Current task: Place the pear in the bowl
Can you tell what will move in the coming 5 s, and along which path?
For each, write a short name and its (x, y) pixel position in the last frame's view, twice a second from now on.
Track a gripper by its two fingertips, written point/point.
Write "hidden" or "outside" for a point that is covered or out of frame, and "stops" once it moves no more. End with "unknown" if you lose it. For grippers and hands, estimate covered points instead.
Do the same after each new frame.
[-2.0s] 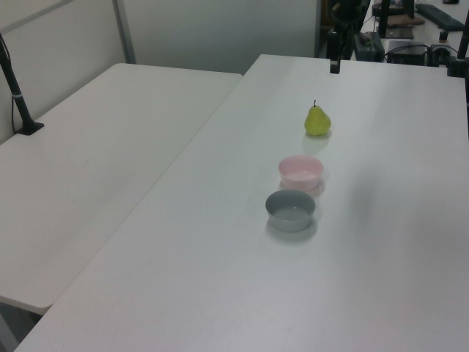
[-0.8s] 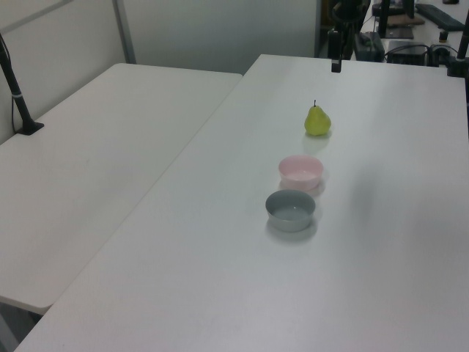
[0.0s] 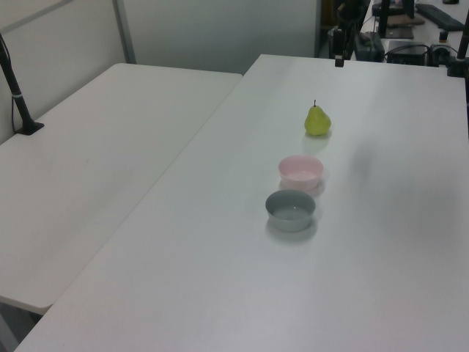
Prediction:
green pear: (317, 122) (317, 122) (317, 122) (317, 122) (317, 122) (317, 122) (317, 122) (317, 118) (319, 100) (323, 74) (319, 71)
gripper: (349, 52)/(340, 67) (341, 65)/(334, 80) (332, 95)/(326, 111) (325, 112)/(319, 128) (322, 117)/(316, 133) (322, 117)/(316, 133) (322, 119)/(317, 132) (322, 118)/(317, 132) (323, 95)/(318, 109) (329, 69)/(323, 82) (327, 67)/(321, 81)

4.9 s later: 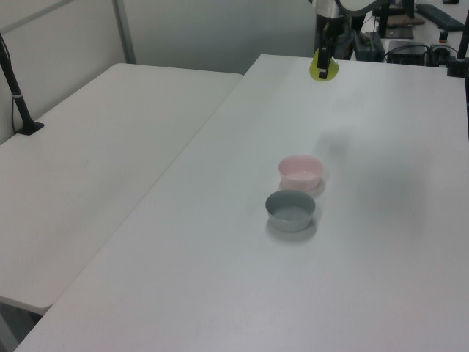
green pear: (323, 66) (306, 87) (296, 107) (299, 123) (304, 136) (302, 148) (300, 157) (300, 160) (305, 165) stops
gripper: (329, 64)/(323, 78) (312, 85)/(306, 99) (300, 107)/(295, 122) (302, 118)/(298, 134) (308, 134)/(305, 150) (303, 146)/(300, 162) (303, 155)/(300, 172) (303, 156)/(300, 173) (304, 153)/(300, 173) (304, 153)/(300, 173) (307, 134)/(303, 155)

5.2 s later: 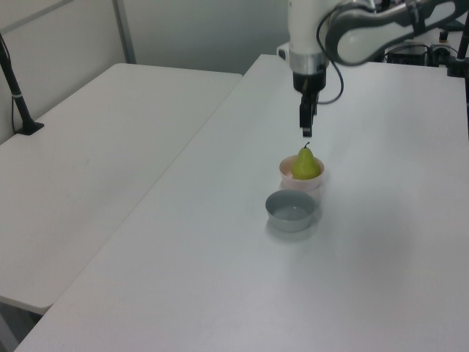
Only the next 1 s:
gripper: (312, 116)/(307, 137) (333, 65)/(324, 83) (350, 46)/(340, 60)

